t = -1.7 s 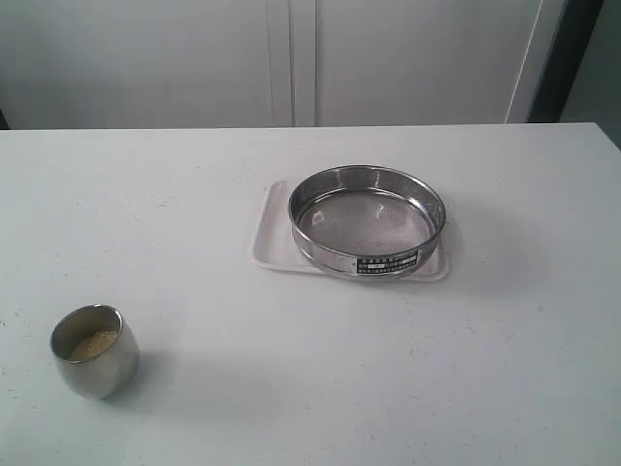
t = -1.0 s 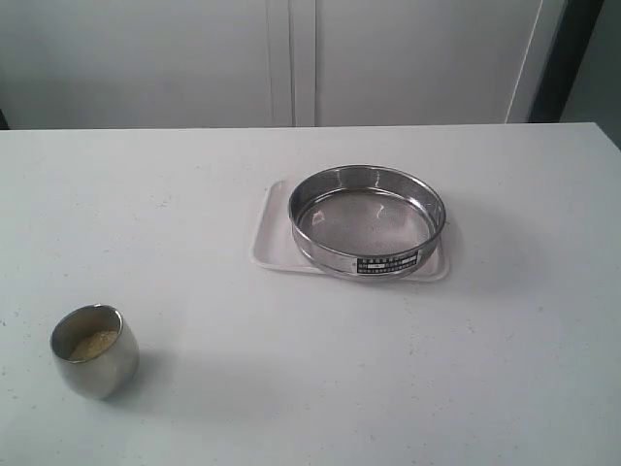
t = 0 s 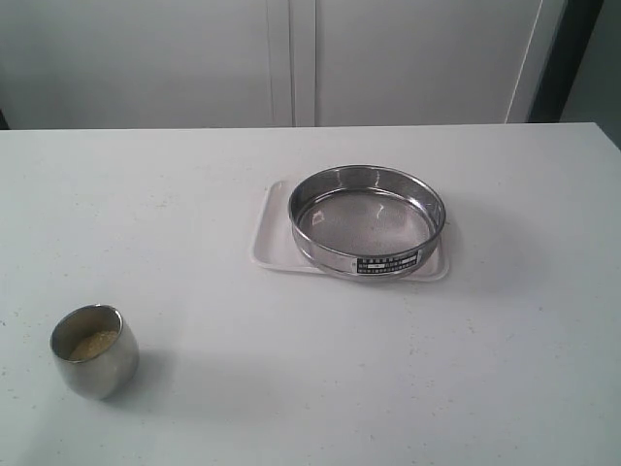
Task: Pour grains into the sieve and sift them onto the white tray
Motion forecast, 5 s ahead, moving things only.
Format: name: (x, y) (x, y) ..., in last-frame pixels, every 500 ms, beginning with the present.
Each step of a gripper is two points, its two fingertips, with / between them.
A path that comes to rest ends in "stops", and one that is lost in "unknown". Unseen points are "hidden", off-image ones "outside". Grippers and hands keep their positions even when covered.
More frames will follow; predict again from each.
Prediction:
small steel cup: (95, 351) (95, 351) (95, 351) (95, 351) (95, 351) (95, 351) (95, 351) (105, 349) (118, 346) (120, 345) (119, 341)
robot's left gripper: outside outside outside outside outside outside (15, 359)/(19, 360) (27, 353)/(42, 355) (41, 357)/(112, 391) (68, 341)/(132, 371) (87, 333)/(144, 363)

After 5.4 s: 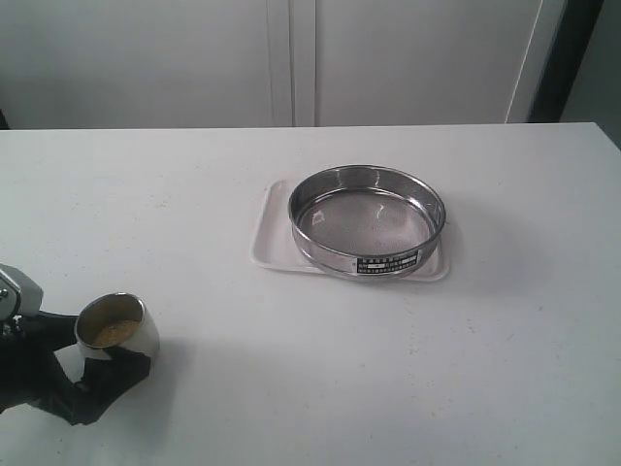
small steel cup: (117, 337) (114, 331) (111, 325) (108, 321) (104, 317) (98, 303) (88, 273) (70, 219) (124, 169) (185, 119) (214, 110)
robot's left gripper: (96, 329)/(150, 360) (97, 317)/(151, 345) (100, 303)/(153, 332) (105, 308)/(157, 336) (104, 306)/(148, 326) (103, 306)/(148, 325) (92, 277)/(140, 289) (74, 219)/(124, 220) (133, 170)/(188, 178) (173, 125)/(230, 132) (214, 116)/(270, 124)

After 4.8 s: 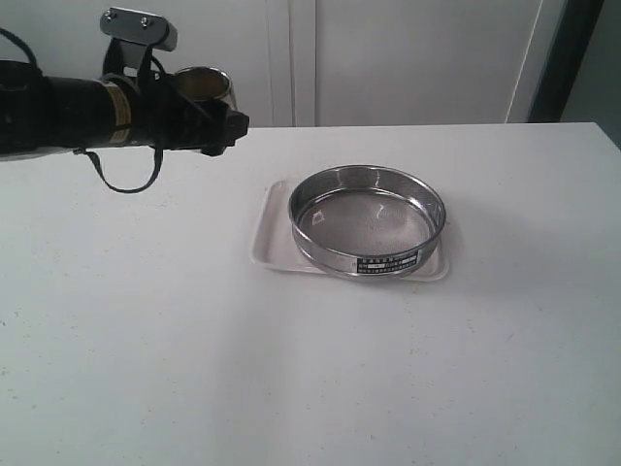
small steel cup: (203, 107) (231, 116) (250, 122) (260, 126) (268, 128) (300, 143) (317, 150) (323, 155) (328, 158) (338, 148) (341, 144)
robot's left gripper: (197, 113)/(254, 119) (233, 122)/(287, 131) (235, 124)/(289, 145) (243, 114)/(294, 148) (247, 106)/(292, 151) (291, 112)/(331, 161) (310, 111)/(336, 168) (323, 122)/(330, 183) (337, 124)/(328, 184) (350, 108)/(337, 169) (358, 99)/(343, 160)

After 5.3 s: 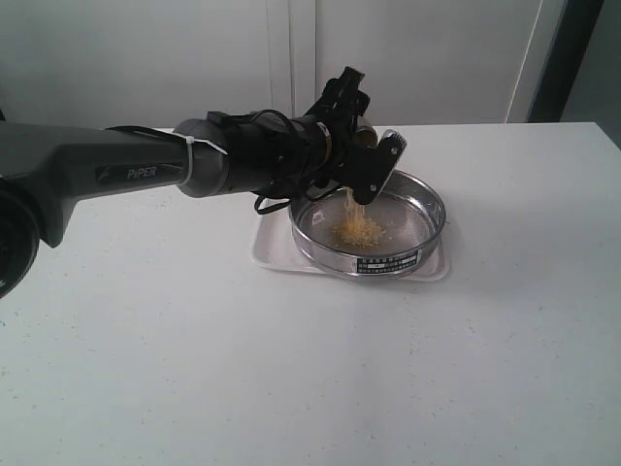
small steel cup: (343, 142) (345, 142) (347, 142) (345, 141) (340, 139) (336, 137) (335, 133) (339, 133) (341, 131) (330, 123) (327, 132)
robot's left gripper: (360, 100)/(341, 160) (363, 101)/(343, 161) (368, 103)/(347, 163) (360, 99)/(335, 157) (357, 97)/(328, 153) (356, 96)/(326, 151) (359, 98)/(323, 149) (368, 103)/(322, 147) (371, 103)/(320, 142) (359, 95)/(310, 140) (356, 91)/(311, 141)

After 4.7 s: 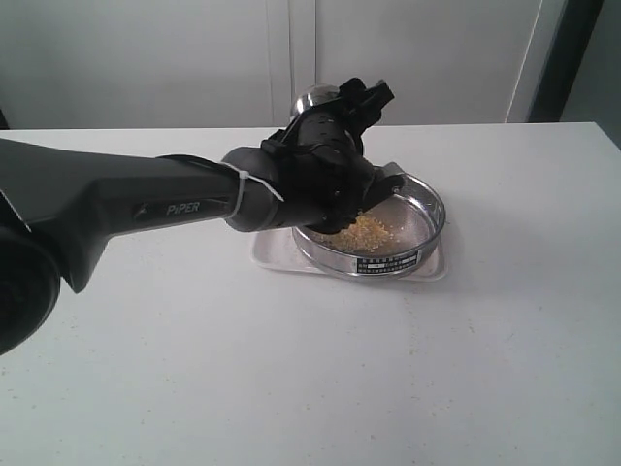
small steel cup: (325, 120) (328, 139) (331, 158) (333, 169) (334, 150) (322, 139) (310, 135) (240, 157) (193, 175) (179, 186) (173, 200)
robot's left gripper: (355, 92)/(307, 138) (361, 93)/(317, 143) (353, 108)/(326, 167) (324, 146)/(325, 209) (324, 121)/(353, 177) (304, 122)/(350, 162) (294, 129)/(347, 154) (221, 149)/(278, 159) (172, 173)/(230, 178) (150, 184)/(208, 179) (155, 207)/(210, 201)

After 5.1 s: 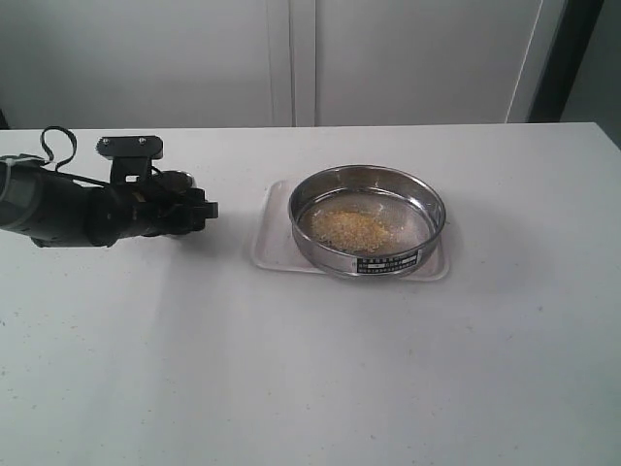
small steel cup: (174, 204) (172, 203) (172, 202) (174, 196) (181, 187) stops
robot's left gripper: (156, 209)/(210, 201) (156, 208)/(209, 200) (156, 208)/(210, 200) (150, 213)/(216, 204) (147, 185)/(215, 178) (147, 185)/(215, 178) (144, 169)/(213, 162) (141, 141)/(203, 135) (161, 186)/(164, 186) (108, 245)/(111, 246) (16, 255)/(21, 255)

